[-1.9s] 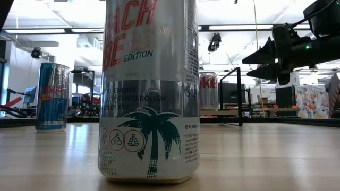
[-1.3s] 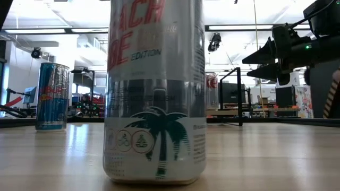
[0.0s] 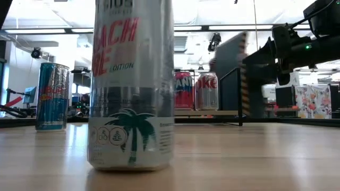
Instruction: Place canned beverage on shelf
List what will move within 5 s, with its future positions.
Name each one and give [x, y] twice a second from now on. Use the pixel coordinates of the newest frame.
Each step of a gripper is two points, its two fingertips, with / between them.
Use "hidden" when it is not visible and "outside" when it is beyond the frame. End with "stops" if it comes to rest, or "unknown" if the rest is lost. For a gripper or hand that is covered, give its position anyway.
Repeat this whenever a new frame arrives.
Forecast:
white Celsius can: [133, 71] [157, 78] [170, 87] [168, 92] [164, 94] [165, 92] [171, 90] [172, 93] [173, 101] [189, 114] [200, 118]
robot's left gripper: [114, 13]/outside [146, 48]/[180, 42] [162, 65]/[187, 63] [160, 73]/[183, 73] [156, 75]/[176, 76] [159, 73]/[179, 73] [166, 68]/[186, 66] [166, 74]/[187, 73] [154, 74]/[186, 73] [150, 73]/[183, 73] [162, 87]/[203, 86]

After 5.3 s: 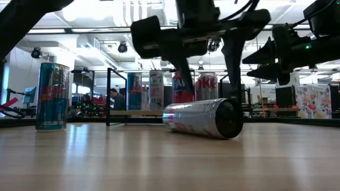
white Celsius can: [200, 118] [200, 118] [200, 118] [200, 118] [206, 104] [215, 83] [222, 64] [230, 45] [229, 47] [223, 62] [210, 78]
robot's left gripper: [197, 92]/[231, 86] [205, 94]/[236, 88] [200, 119]/[240, 110] [205, 138]/[236, 132] [209, 126]/[238, 122] [245, 65]/[282, 59] [253, 3]/[298, 3] outside outside outside [173, 45]/[218, 31]

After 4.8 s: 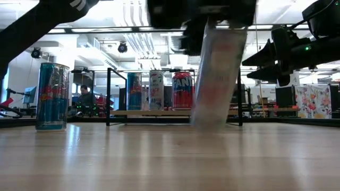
white Celsius can: [219, 72] [196, 88] [173, 105] [152, 118] [140, 119] [130, 119] [122, 119] [118, 119] [121, 119] [130, 119] [145, 119]
robot's left gripper: [195, 11]/[243, 9] [156, 82]/[189, 80] [155, 90]/[200, 91] [132, 87]/[182, 88] [127, 94]/[179, 97] [161, 89]/[209, 82] [155, 52]/[202, 36] [116, 46]/[176, 18] [90, 99]/[149, 78] [108, 116]/[164, 102] [118, 134]/[170, 128]

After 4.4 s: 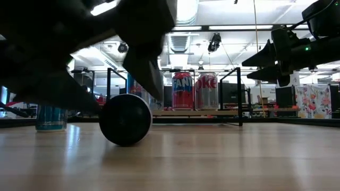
white Celsius can: [127, 119] [142, 119] [158, 118] [173, 118] [217, 118] [250, 118] [282, 117] [305, 117] [322, 117] [334, 117] [332, 117]
robot's left gripper: [105, 110]/[161, 96] [118, 131]/[171, 124] [132, 130]/[166, 129] [152, 127]/[152, 127] [137, 134]/[170, 129] [134, 112]/[193, 93] outside outside outside outside outside

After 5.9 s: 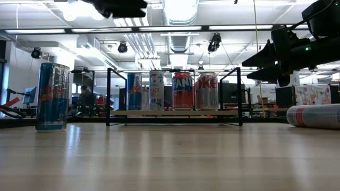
robot's left gripper: [146, 14]/[148, 5] [113, 46]/[111, 23] [111, 46]/[109, 30] [113, 53]/[110, 40] [114, 67]/[112, 58] [117, 71]/[115, 64] [119, 65]/[118, 55] [119, 66]/[118, 56] [119, 74]/[118, 67] [122, 77]/[122, 72] [39, 4]/outside
robot's right gripper: [242, 64]/[246, 76] [242, 64]/[246, 76] [241, 64]/[246, 76] [242, 64]/[246, 76] [241, 57]/[245, 73] [258, 59]/[269, 68] [294, 60]/[312, 61] [326, 83]/outside [323, 92]/[339, 88] [323, 93]/outside [320, 94]/[338, 94]

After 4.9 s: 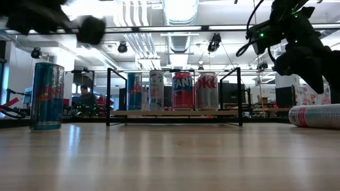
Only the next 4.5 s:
robot's left gripper: [99, 30]/[37, 6] outside [58, 15]/outside [84, 30]/[49, 13] [88, 29]/[67, 18] [92, 57]/[77, 44] [91, 64]/[84, 54] stops
robot's right gripper: [321, 95]/outside [311, 94]/[330, 95] [309, 94]/[326, 96] [308, 94]/[326, 96] [308, 94]/[326, 96] [309, 94]/[327, 96] [310, 94]/[328, 96] [321, 100]/outside [327, 115]/outside [320, 124]/[335, 116]

